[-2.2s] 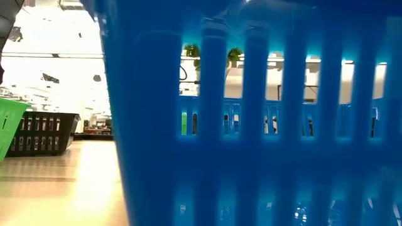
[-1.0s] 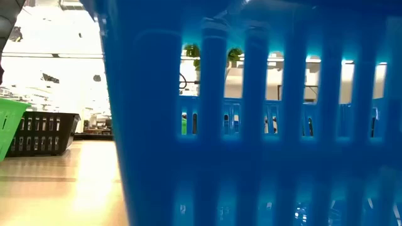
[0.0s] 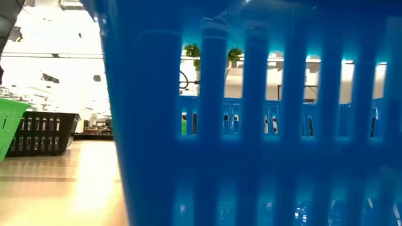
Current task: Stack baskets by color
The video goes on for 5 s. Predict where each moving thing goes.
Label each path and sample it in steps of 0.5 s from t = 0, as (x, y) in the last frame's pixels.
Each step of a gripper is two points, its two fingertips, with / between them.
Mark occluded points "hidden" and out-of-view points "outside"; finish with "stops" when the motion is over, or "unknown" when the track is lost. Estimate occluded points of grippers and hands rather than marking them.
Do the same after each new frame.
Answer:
black slotted basket: (39, 134) (39, 134) (39, 134) (39, 134) (39, 134) (39, 134) (64, 128) (88, 123) (113, 118) (113, 118) (117, 118)
left gripper: outside outside outside (101, 42)/(111, 33) (61, 18)/(76, 3) (44, 8)/(58, 0) (49, 8)/(62, 0) (53, 7)/(65, 0) (58, 6)/(69, 0) stops
right gripper: outside outside outside outside outside (70, 80)/(97, 92) (90, 83)/(114, 94) (109, 85)/(131, 95) (129, 88)/(148, 97) (132, 90)/(148, 97) (140, 94)/(148, 97)

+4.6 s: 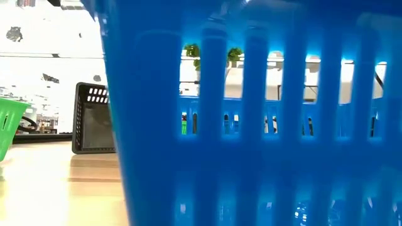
black slotted basket: (113, 118) (118, 118) (123, 121) (144, 96) (194, 56) (262, 59) (318, 64) (322, 75) (325, 87) (322, 118) (320, 134)
left gripper: (58, 6)/(70, 0) (58, 6)/(70, 0) (59, 6)/(70, 0) (61, 7)/(72, 0) (67, 7)/(78, 0) (76, 9)/(88, 0) (84, 10)/(96, 0) (87, 11)/(98, 1) stops
right gripper: (133, 91)/(148, 97) (141, 94)/(148, 97) (153, 103)/(158, 105) (175, 83)/(179, 84) (218, 51)/(223, 53) (286, 57)/(290, 58) (340, 64)/(344, 65) (341, 75)/(346, 76) (343, 87)/(347, 88) (339, 107)/(345, 108) (332, 114)/(341, 115)

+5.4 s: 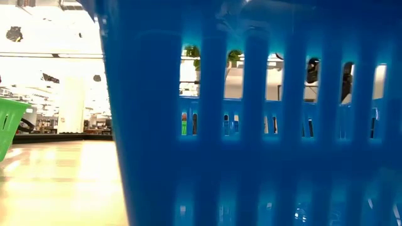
blue slotted basket: (261, 113) (261, 113) (261, 113) (261, 113) (261, 113) (261, 113) (264, 113) (289, 97) (296, 61) (259, 62) (248, 93)
left gripper: (89, 13)/(100, 1) (89, 13)/(100, 1) (85, 10)/(97, 0) (85, 10)/(97, 0) (87, 10)/(99, 0) (89, 10)/(101, 0) (91, 9)/(102, 0) (92, 9)/(103, 0) (94, 9)/(105, 0) (97, 10)/(108, 0) (99, 12)/(110, 2)
right gripper: (330, 113)/(340, 112) (329, 112)/(340, 110) (313, 93)/(330, 92) outside outside outside (358, 96)/(378, 102) (378, 72)/(384, 73) (353, 31)/(359, 33) (287, 58)/(292, 60) (258, 90)/(263, 90)

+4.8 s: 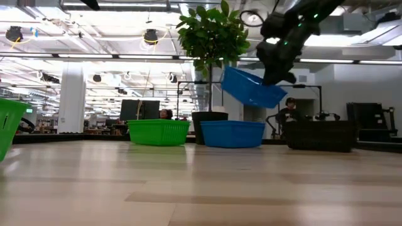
blue slotted basket: (252, 88) (242, 100) (242, 112) (250, 123) (249, 130) stops
green slotted basket: (8, 127) (8, 127) (8, 127) (8, 127) (8, 127) (8, 127) (8, 127) (8, 127) (8, 127) (8, 127) (37, 131)
stack of blue baskets: (232, 134) (232, 134) (239, 134) (248, 135) stops
leafy plant in black pot: (214, 74) (208, 74) (204, 73) (204, 72) (206, 73) (210, 74) (215, 75) stops
left gripper: (98, 10)/(109, 0) (100, 15)/(112, 4) (101, 18)/(113, 7) (100, 18)/(112, 7) (100, 18)/(111, 7) (96, 18)/(102, 8) (69, 19)/(64, 14) (8, 26)/(1, 20) outside outside (16, 94)/(35, 56)
right gripper: (263, 85)/(268, 85) (251, 98)/(255, 98) (249, 108)/(254, 108) (257, 117)/(263, 116) (258, 114)/(266, 115) (273, 97)/(281, 102) (293, 79)/(303, 86) (288, 47)/(298, 60) (294, 33)/(304, 49) (300, 18)/(310, 37) (304, 22)/(309, 27)

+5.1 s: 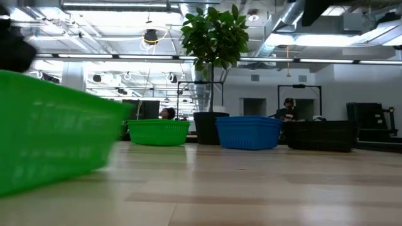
green slotted basket: (47, 132) (113, 132) (113, 132) (113, 132) (70, 94) (48, 103) (35, 126) (49, 123) (64, 121) (111, 120) (209, 122)
left gripper: (16, 94)/(35, 56) (77, 85)/(144, 60) (26, 103)/(66, 101) (11, 107)/(43, 110) (14, 94)/(33, 97) outside outside outside outside outside (83, 146)/(143, 94)
right gripper: (304, 26)/(308, 24) (242, 26)/(247, 24) (175, 93)/(185, 96) (140, 108)/(155, 110) (144, 117)/(154, 125) (136, 81)/(186, 95) (124, 33)/(225, 53) (129, 34)/(233, 53) (134, 36)/(240, 54) (190, 41)/(280, 58) (324, 52)/(366, 66)

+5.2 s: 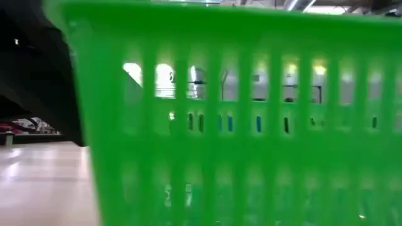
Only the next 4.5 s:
green slotted basket: (248, 122) (260, 122) (272, 122) (276, 122) (285, 115) (286, 83) (258, 67) (216, 70) (174, 72) (159, 78)
left gripper: (83, 146)/(143, 94) (96, 140)/(140, 95) (109, 135)/(136, 95) (115, 133)/(134, 97) (108, 130)/(128, 91) outside outside outside outside outside
right gripper: (377, 56)/(401, 69) (373, 84)/(397, 94) (370, 111)/(392, 119) (376, 124)/(390, 129) outside (339, 53)/(347, 55) (307, 59)/(313, 60) (252, 69)/(257, 69) (198, 79)/(201, 77) (178, 88)/(181, 85)

